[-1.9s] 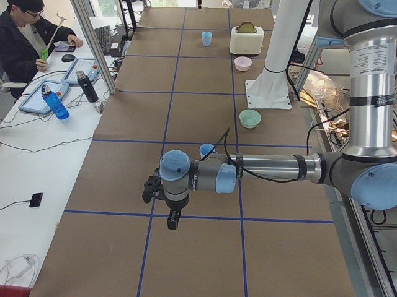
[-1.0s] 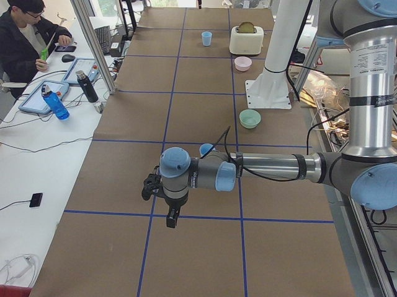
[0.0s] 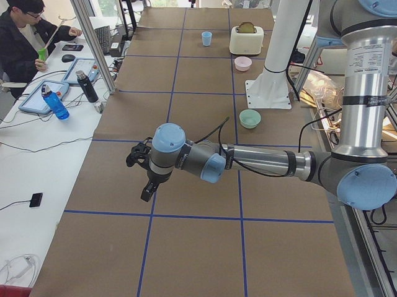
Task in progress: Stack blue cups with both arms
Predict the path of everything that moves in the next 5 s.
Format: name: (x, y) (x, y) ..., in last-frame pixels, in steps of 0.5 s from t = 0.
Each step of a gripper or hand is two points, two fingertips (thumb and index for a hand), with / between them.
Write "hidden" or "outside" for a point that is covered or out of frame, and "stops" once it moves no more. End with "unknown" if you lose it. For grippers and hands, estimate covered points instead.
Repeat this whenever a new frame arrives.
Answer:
light blue cup: hidden hidden hidden (208, 153) (208, 153) (207, 151) (196, 128) (188, 105) (192, 88) (195, 86) (195, 88)
hand on the left: (44, 61)/(47, 63) (44, 61)/(47, 63) (44, 61)/(47, 63) (43, 61)/(46, 63) (41, 61)/(44, 63) (39, 61)/(42, 64) (39, 61)/(42, 63) (40, 60)/(42, 63) (42, 54)/(45, 56) (41, 40)/(46, 39) (26, 31)/(29, 30)
hand on the right: (75, 35)/(80, 35) (73, 38)/(80, 39) (71, 41)/(80, 43) (70, 43)/(80, 46) (71, 41)/(79, 44) (71, 39)/(77, 41) (60, 38)/(65, 40) (51, 37)/(54, 39) (47, 40)/(50, 42) (46, 41)/(50, 43) (45, 42)/(50, 44)
robot's left gripper: (148, 198)/(160, 179) (154, 182)/(164, 163) (184, 167)/(189, 150) (198, 167)/(202, 151) (204, 163)/(207, 153) (206, 156)/(206, 156) (200, 141)/(200, 141) (186, 106)/(186, 106) (192, 88)/(192, 88) (194, 88)/(195, 87) (193, 91)/(194, 86)

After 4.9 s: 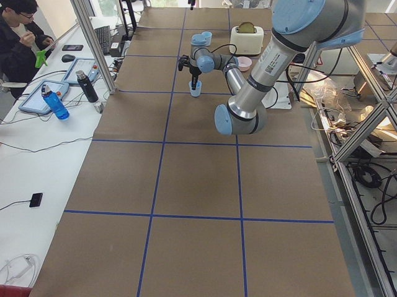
light blue cup: (207, 38) (207, 38) (207, 38) (207, 38) (207, 38) (207, 38) (207, 38) (205, 39) (199, 44) (192, 50) (185, 56)
hand on the left: (29, 34)/(32, 33) (12, 16)/(15, 16) (10, 14)/(14, 13) (11, 13)/(15, 12) (19, 20)/(23, 20) (27, 28)/(32, 29) (35, 35)/(40, 37) (35, 43)/(39, 46) (36, 49)/(39, 52) (37, 54)/(40, 57) (39, 58)/(42, 61)
hand on the right: (45, 42)/(50, 44) outside outside outside outside outside outside outside outside outside (42, 20)/(40, 19)
robot's left gripper: (194, 90)/(194, 87) (186, 88)/(189, 78) (158, 111)/(167, 100) (139, 172)/(153, 155) (148, 220)/(161, 198) (156, 231)/(168, 209) (160, 234)/(172, 212) (162, 236)/(174, 213) (164, 236)/(176, 214) (166, 238)/(178, 215) (169, 239)/(180, 217)
robot's right gripper: (191, 12)/(188, 6) (190, 11)/(188, 6) (191, 11)/(188, 6) (195, 17)/(192, 13) (200, 26)/(197, 21) (203, 34)/(199, 29) (203, 38)/(200, 34) (202, 38)/(201, 37) (200, 37)/(200, 36) (185, 39)/(185, 38) (183, 51)/(183, 51)

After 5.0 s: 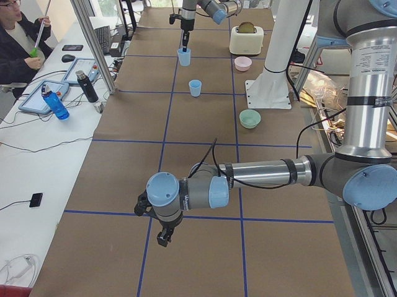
light blue cup: (184, 57) (192, 70) (195, 77) (197, 80) (197, 83) (195, 86) stops
hand on the right: (42, 20)/(40, 19) (59, 17)/(63, 16) (68, 22)/(75, 22) (74, 31)/(80, 32) (80, 38)/(85, 41) (81, 39)/(86, 42) (81, 40)/(86, 43) (80, 40)/(85, 44) (80, 40)/(85, 45) stops
robot's left gripper: (169, 239)/(180, 217) (170, 240)/(181, 218) (171, 241)/(182, 218) (171, 241)/(182, 218) (171, 241)/(182, 218) (171, 241)/(182, 218) (171, 236)/(180, 213) (170, 230)/(178, 207) (174, 230)/(181, 207) (180, 231)/(188, 208) (181, 232)/(188, 209)
robot's right gripper: (184, 53)/(184, 53) (193, 69)/(193, 69) (196, 74)/(196, 74) (198, 78)/(198, 77) (198, 79)/(198, 79) (195, 80)/(196, 73) (181, 64)/(182, 56) (170, 34)/(169, 26) (184, 17)/(183, 10) (196, 8)/(196, 2) (200, 8)/(200, 2)

